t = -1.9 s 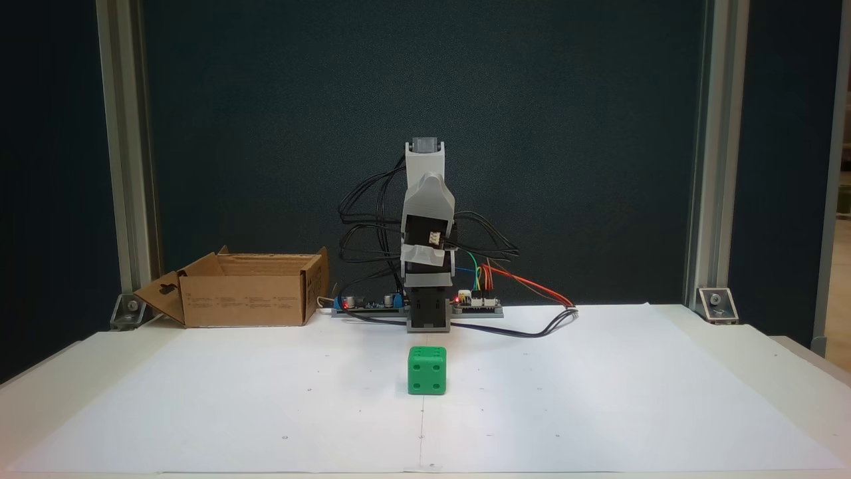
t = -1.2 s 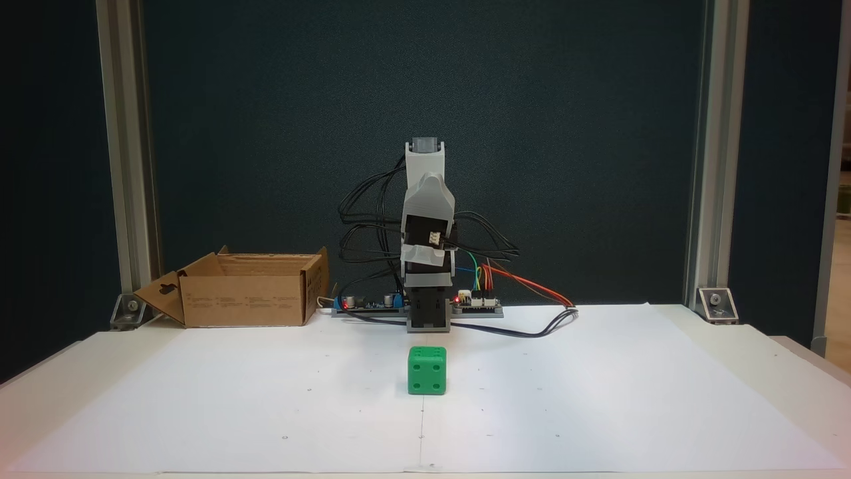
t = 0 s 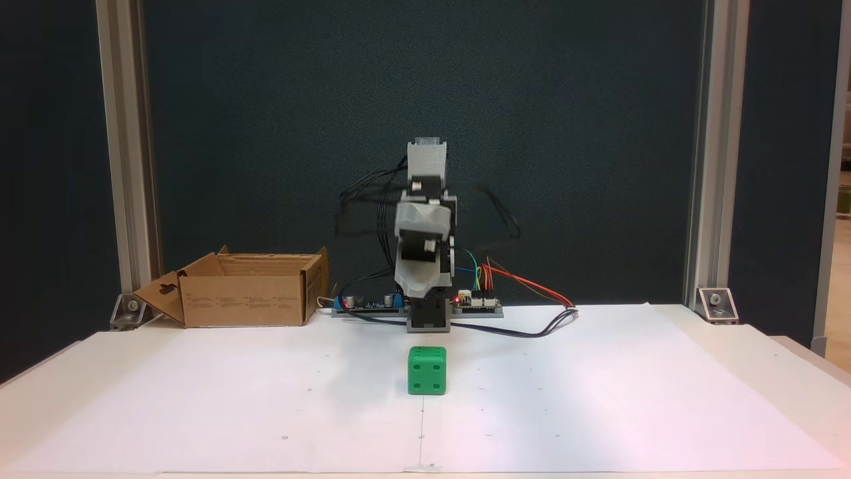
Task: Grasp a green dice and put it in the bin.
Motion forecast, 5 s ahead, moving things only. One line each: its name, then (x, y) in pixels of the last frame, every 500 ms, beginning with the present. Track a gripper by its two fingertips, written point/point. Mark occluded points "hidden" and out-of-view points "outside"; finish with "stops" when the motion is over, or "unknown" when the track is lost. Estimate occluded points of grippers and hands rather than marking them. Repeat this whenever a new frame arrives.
gripper: (434, 225)/(427, 278) (414, 222)/(425, 258) (418, 272)/(428, 268) (423, 308)/(430, 295) (429, 312)/(430, 299) (425, 327)/(431, 312) (426, 352)/(431, 333) (425, 373)/(431, 348) (424, 385)/(431, 360) (424, 398)/(431, 371) (425, 411)/(432, 382)

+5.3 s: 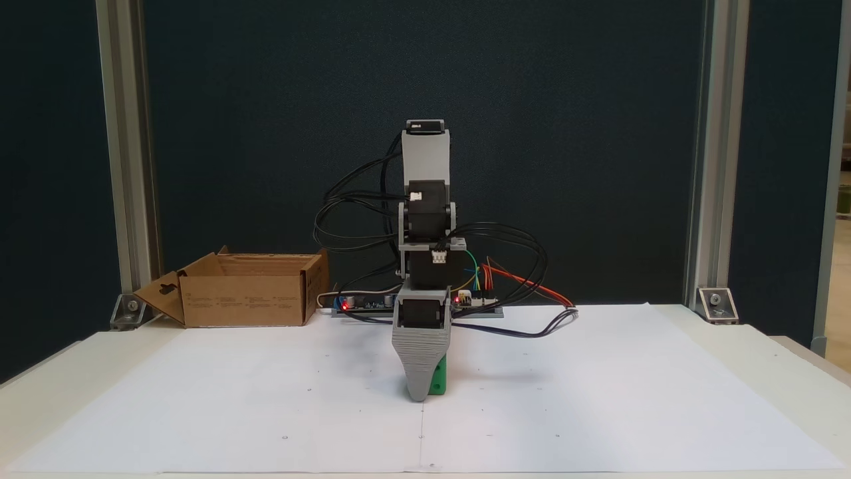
green dice: (427, 371) (425, 323) (334, 217) (242, 201) (238, 253) hidden hidden hidden hidden hidden hidden
gripper: (426, 412)/(432, 390) (426, 370)/(431, 360) (326, 239)/(344, 245) (214, 192)/(234, 205) (213, 255)/(236, 261) (181, 148)/(218, 180) (298, 94)/(322, 148) (428, 224)/(428, 267) (421, 262)/(422, 308) (421, 221)/(422, 277) (423, 173)/(423, 228)

